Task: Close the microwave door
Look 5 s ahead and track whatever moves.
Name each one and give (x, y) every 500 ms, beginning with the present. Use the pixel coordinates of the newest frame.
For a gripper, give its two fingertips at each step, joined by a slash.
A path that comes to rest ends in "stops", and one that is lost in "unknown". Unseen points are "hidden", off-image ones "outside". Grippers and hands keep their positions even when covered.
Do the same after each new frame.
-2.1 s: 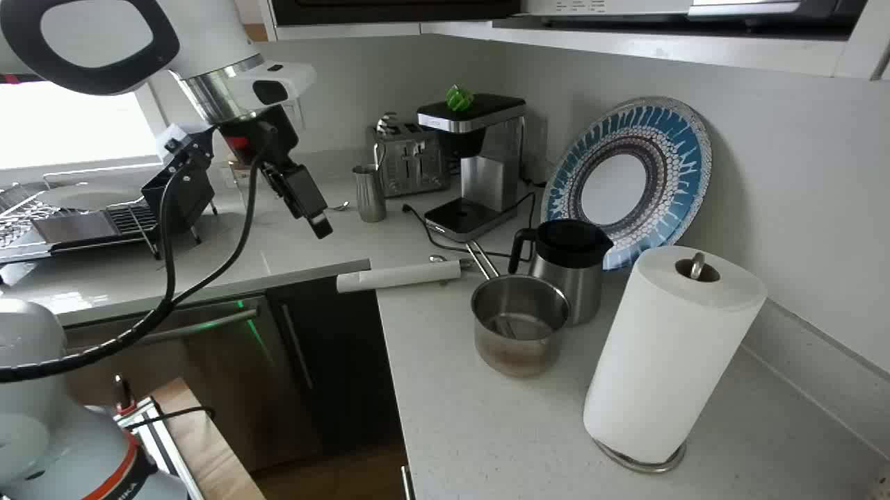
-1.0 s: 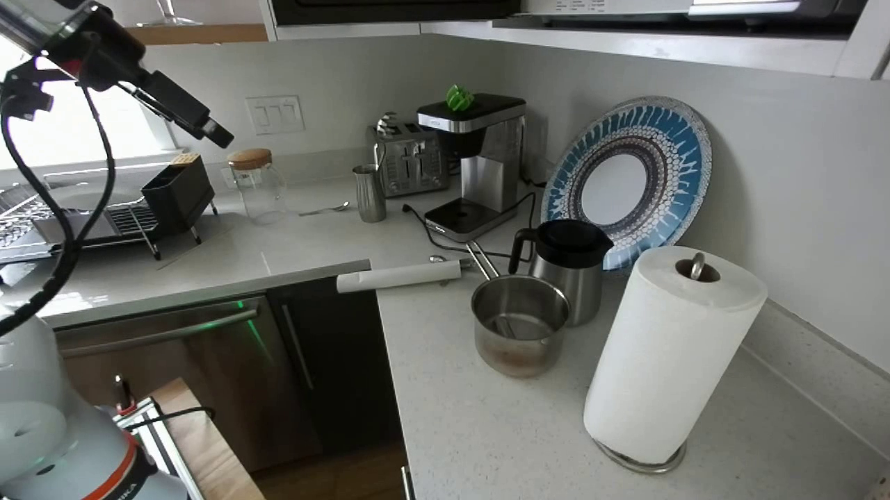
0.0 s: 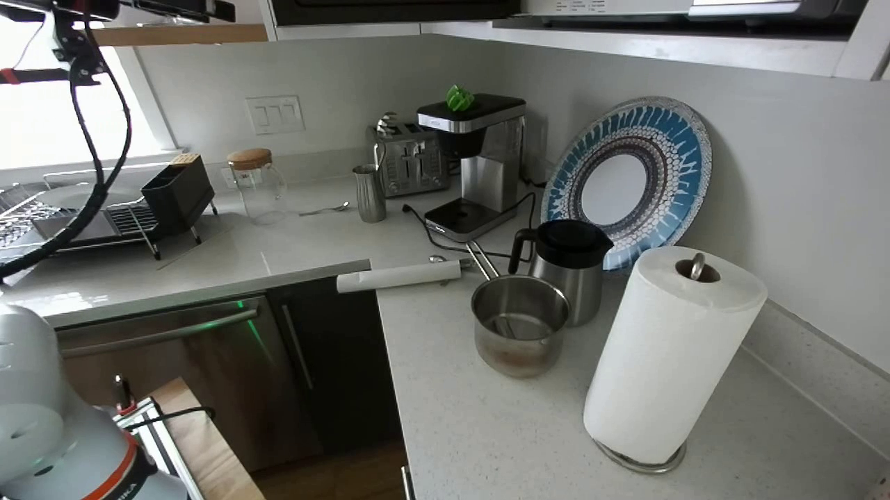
microwave door: (396, 11) (396, 11) (396, 11) (396, 11) (396, 11) (396, 11) (396, 11) (396, 11) (396, 11) (405, 11) (417, 11)
gripper: (234, 12)/(209, 13) outside outside outside (274, 8)/(247, 5) (284, 21)/(248, 13) outside outside outside outside outside

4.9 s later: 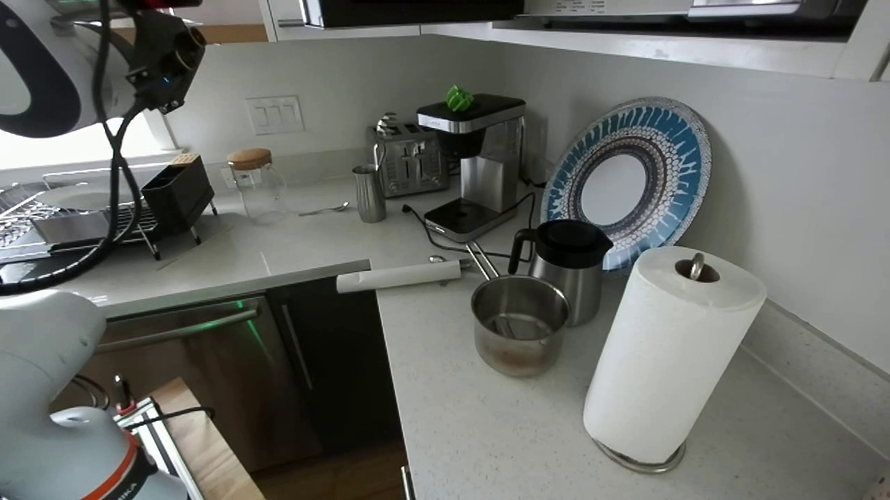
microwave door: (412, 11) (446, 11) (459, 11) (461, 11) (466, 11) (469, 11) (473, 11) (509, 10) (546, 10) (575, 9) (589, 8)
gripper: outside outside (330, 8)/outside outside outside outside outside outside outside outside outside

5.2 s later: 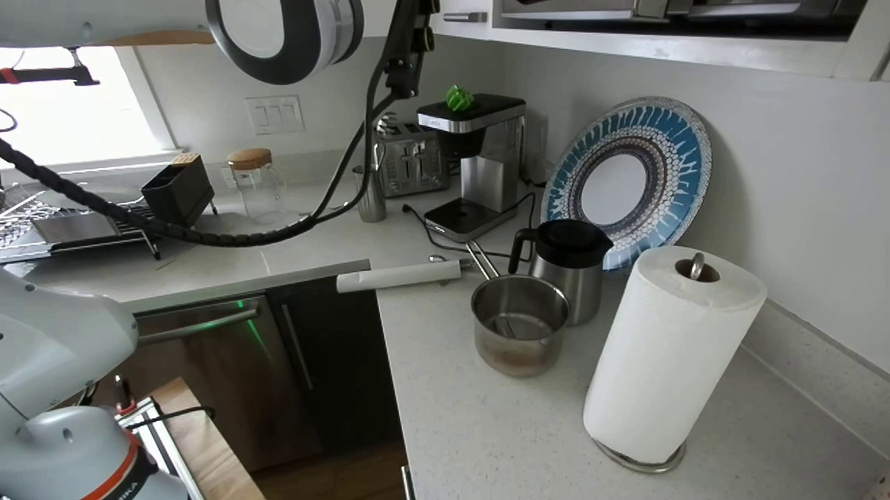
gripper: outside outside outside outside outside (610, 9)/(610, 9) outside outside outside (626, 11)/(626, 11) (572, 80)/(571, 80)

